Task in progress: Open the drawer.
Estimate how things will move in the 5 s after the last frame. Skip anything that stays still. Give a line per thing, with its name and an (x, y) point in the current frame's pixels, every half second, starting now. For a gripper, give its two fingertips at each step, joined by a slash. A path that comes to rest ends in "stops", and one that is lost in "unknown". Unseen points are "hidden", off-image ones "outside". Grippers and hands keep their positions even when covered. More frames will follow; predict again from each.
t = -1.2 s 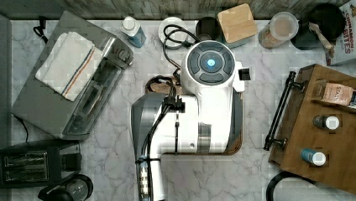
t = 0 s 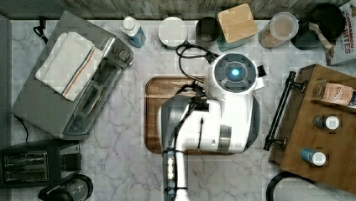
gripper: (229, 101)/(203, 89) (268, 99)/(242, 87) (299, 110)/(274, 97) (294, 112)/(269, 100) (288, 102)/(263, 93) (291, 101)/(266, 93) (290, 109)/(266, 100) (293, 114)/(270, 105) (291, 113)/(269, 103) (290, 114)/(269, 104) (282, 112)/(261, 103)

